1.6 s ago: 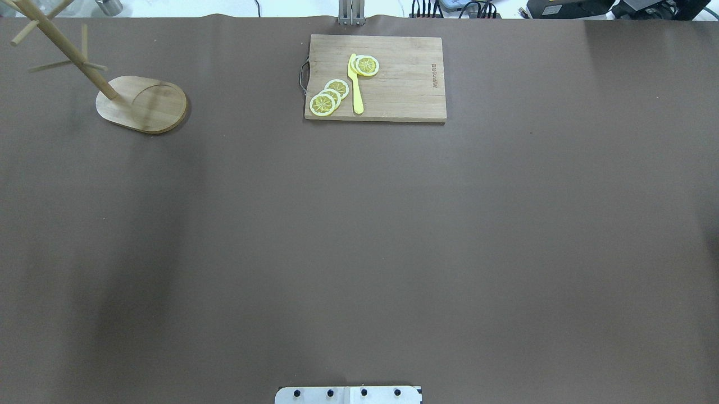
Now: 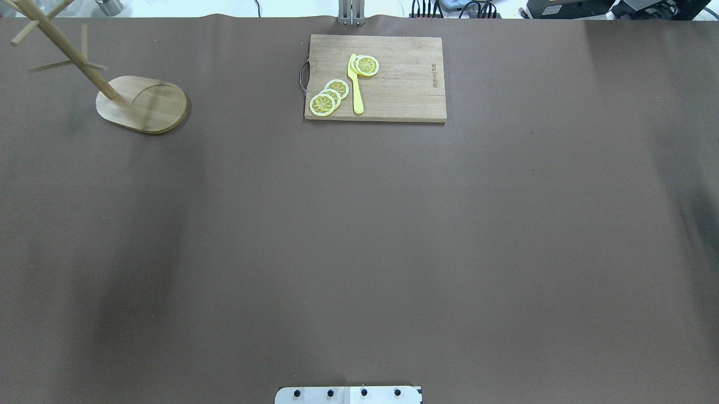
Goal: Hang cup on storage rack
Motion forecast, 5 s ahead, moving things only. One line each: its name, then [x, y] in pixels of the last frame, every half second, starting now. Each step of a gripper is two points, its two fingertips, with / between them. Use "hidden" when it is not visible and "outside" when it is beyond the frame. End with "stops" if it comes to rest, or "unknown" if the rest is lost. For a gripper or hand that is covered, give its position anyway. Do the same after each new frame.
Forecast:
blue cup with yellow interior: hidden [681, 43] [529, 71] [417, 124] [359, 165] [344, 183] [340, 189] stops
robot's left gripper: outside outside outside outside outside outside outside outside outside [100, 105]/[129, 121] [240, 142]/[264, 167]
robot's right gripper: outside outside [540, 56]/[542, 55] [430, 120]/[431, 119] [378, 159]/[380, 158] [365, 172]/[366, 172] [359, 184]/[368, 179] [349, 173]/[382, 157] [374, 125]/[413, 114] [408, 106]/[447, 97] [438, 109]/[475, 102]

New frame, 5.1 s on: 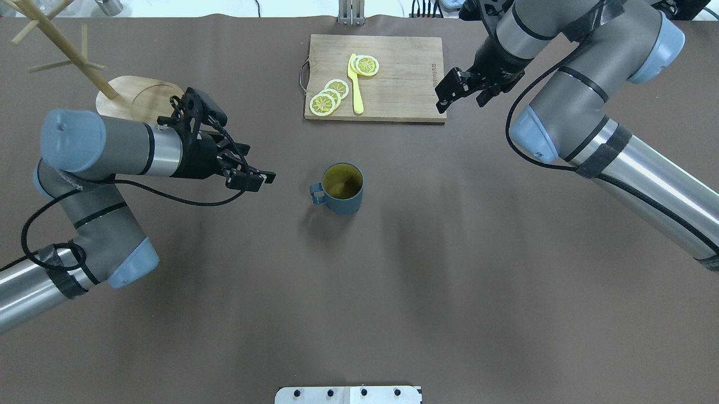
blue cup with yellow interior: [340, 189] [340, 189] [340, 189] [340, 189] [346, 180] [348, 161] [332, 95] [286, 24] hidden hidden [100, 0]
robot's left gripper: [248, 150]/[271, 175] [278, 178]/[299, 205] [304, 182]/[325, 210] [307, 180]/[328, 206] [320, 185]/[329, 196] [330, 175]/[335, 180] [308, 107]/[314, 110] [247, 24]/[251, 21] outside outside [101, 4]/outside

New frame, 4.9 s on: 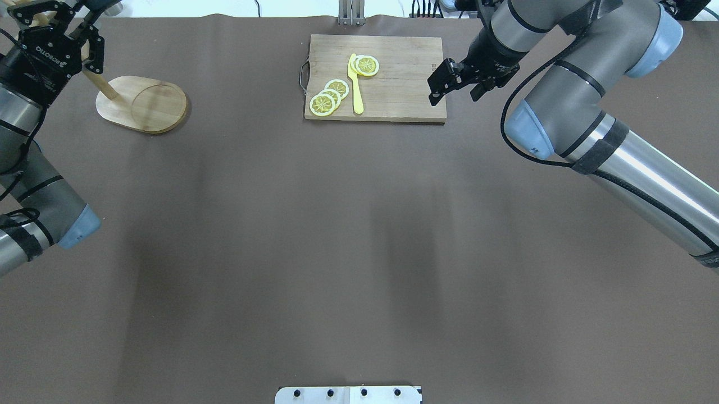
blue cup with yellow interior: [99, 0] [103, 1] [97, 1] [91, 2] [85, 4] [79, 8] [79, 12] stops
robot's left gripper: [101, 3]/outside [100, 10]/[90, 1] [93, 10]/[82, 1] [82, 9]/outside [78, 16]/[68, 7] [74, 25]/[64, 16] [74, 30]/[63, 21] [79, 45]/[47, 19] [80, 50]/[30, 11] [69, 47]/[13, 6] [49, 43]/outside

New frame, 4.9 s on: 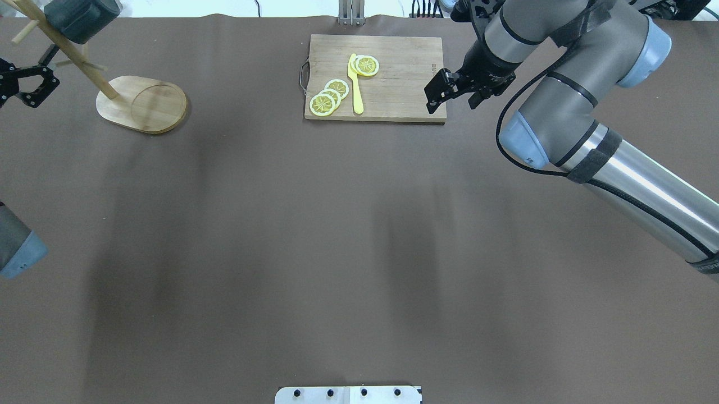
robot's left gripper: [53, 43]/outside [7, 42]/outside outside outside outside outside outside outside outside outside outside
robot's right gripper: [432, 110]/[470, 105] [446, 111]/[483, 107] [469, 108]/[507, 106] [520, 98]/[559, 99] [626, 97]/[667, 99] [716, 121]/outside outside outside outside outside outside

